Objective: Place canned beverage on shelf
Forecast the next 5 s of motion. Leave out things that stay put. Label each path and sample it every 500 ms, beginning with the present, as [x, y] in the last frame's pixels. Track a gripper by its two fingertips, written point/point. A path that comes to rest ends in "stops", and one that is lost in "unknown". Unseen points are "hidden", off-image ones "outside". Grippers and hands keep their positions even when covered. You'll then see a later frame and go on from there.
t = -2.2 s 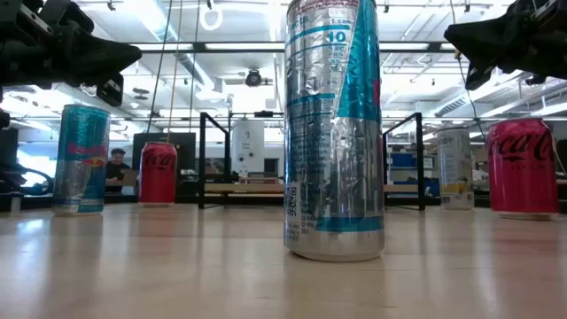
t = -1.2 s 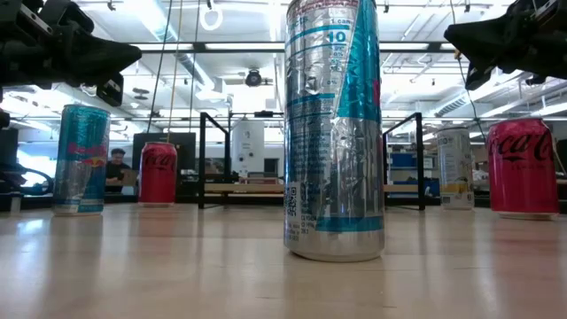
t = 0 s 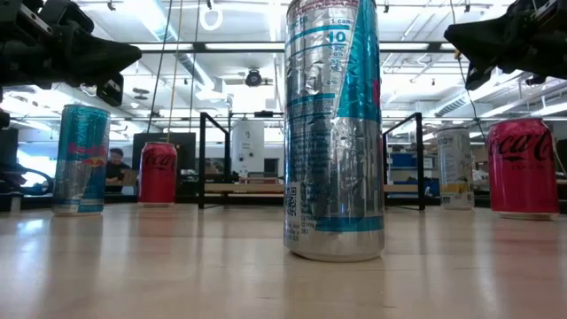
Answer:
robot's left gripper: [140, 56]/[140, 56] [140, 56]/[140, 56] [140, 55]/[140, 55] [142, 51]/[142, 51] [147, 56]/[143, 52] [152, 60]/[142, 51] [152, 56]/[142, 45] [155, 66]/[146, 55] [156, 64]/[148, 51] [154, 37]/[144, 16] [156, 33]/[146, 13]

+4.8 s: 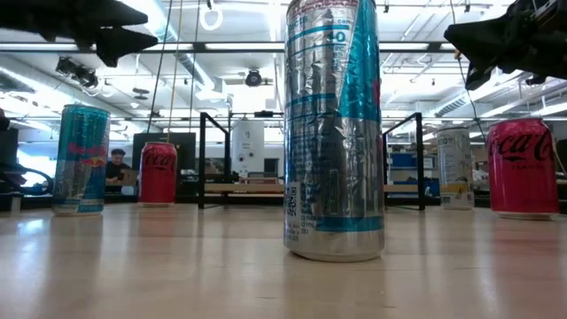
robot's left gripper: [158, 40]/[150, 21] [140, 37]/[130, 13] [126, 69]/[115, 49] [113, 83]/[103, 64] [109, 89]/[100, 70] [109, 98]/[99, 79] [98, 116]/[89, 103] [96, 122]/[85, 109] [103, 122]/[91, 113] [115, 106]/[104, 96] [102, 122]/[92, 111]

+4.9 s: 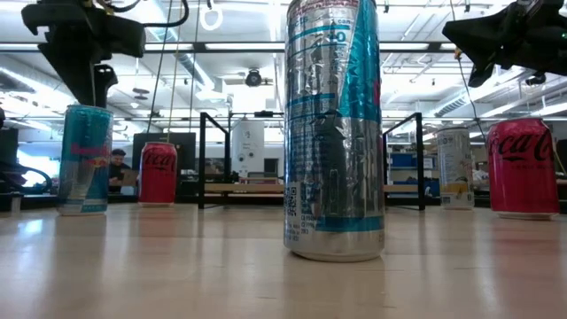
blue and silver Red Bull can: [86, 160] [89, 161] [92, 162] [94, 162] [94, 162] [94, 162] [94, 162] [94, 162] [94, 162] [116, 135] [176, 85]
robot's left gripper: [101, 122]/[90, 112] [114, 116]/[105, 110] [121, 111]/[113, 103] [130, 108]/[124, 99] [128, 108]/[122, 99] [125, 111]/[122, 97] [113, 114]/[109, 96] [107, 130]/[104, 116] [104, 139]/[99, 130] [114, 124]/[110, 114] [182, 57]/[179, 42]

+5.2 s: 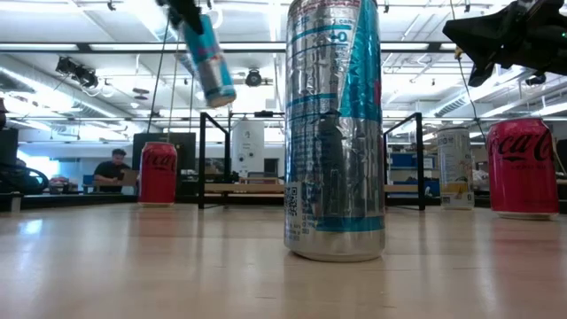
blue and silver Red Bull can: [208, 60] [229, 86] [247, 114] [247, 138] [242, 145] [240, 149] [241, 150] stops
robot's left gripper: [209, 47]/[206, 35] [249, 63]/[247, 60] [247, 102]/[245, 100] [246, 123]/[242, 122] [245, 129]/[241, 127] [243, 134]/[239, 131] [242, 134]/[238, 130] [244, 137]/[239, 133] [246, 134]/[241, 132] [245, 120]/[241, 117] [247, 104]/[243, 98]
robot's right gripper: [446, 26]/[443, 30] [446, 26]/[443, 30] [446, 26]/[443, 30] [446, 25]/[443, 30] [448, 20]/[446, 25] [448, 20]/[446, 24] [448, 19]/[446, 24] [449, 19]/[446, 23] [448, 19]/[446, 24] [448, 19]/[446, 24] [455, 5]/[452, 11]

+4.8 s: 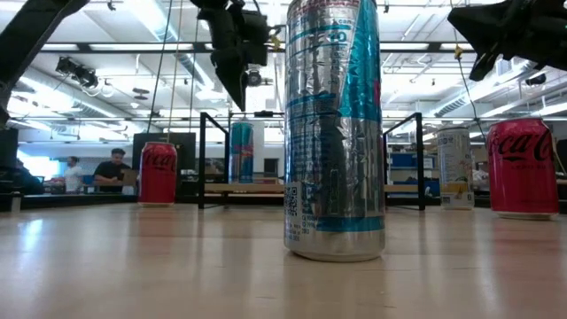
robot's left gripper: [243, 108]/[240, 104] [251, 101]/[244, 95] [257, 99]/[251, 96] [257, 99]/[252, 96] [255, 100]/[251, 97] [255, 100]/[251, 97] [254, 100]/[253, 96] [260, 98]/[259, 95] [255, 100]/[257, 95] [252, 100]/[253, 93] [252, 99]/[251, 92]
robot's right gripper: [452, 11]/[449, 16] outside/[456, 4] [456, 3]/[454, 9] [457, 3]/[454, 8] [457, 3]/[454, 8] [446, 23]/[441, 35] [451, 12]/[446, 31] outside/[447, 20] outside/[442, 27] outside/[435, 19] outside/[392, 8]

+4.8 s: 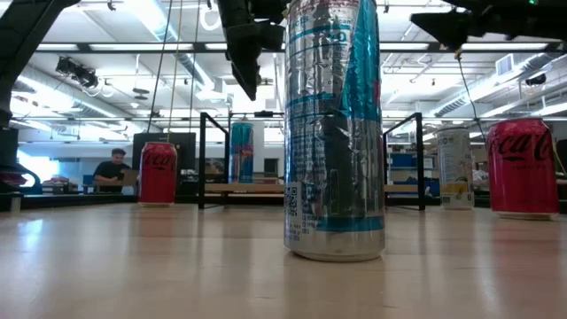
robot's left gripper: [252, 99]/[253, 93] [255, 96]/[254, 86] [229, 93]/[226, 79] [214, 39]/[210, 17] [214, 7]/outside [207, 11]/outside [217, 0]/outside outside [280, 16]/outside [245, 56]/[252, 43] [239, 63]/[243, 51]
robot's right gripper: outside/[408, 16] outside/[373, 22] [365, 23]/[350, 46] [350, 46]/[336, 67] [342, 65]/[328, 84] [343, 66]/[328, 84] [344, 68]/[329, 87] [344, 66]/[328, 83] [343, 66]/[328, 81] [342, 59]/[327, 75] [326, 58]/[314, 78]

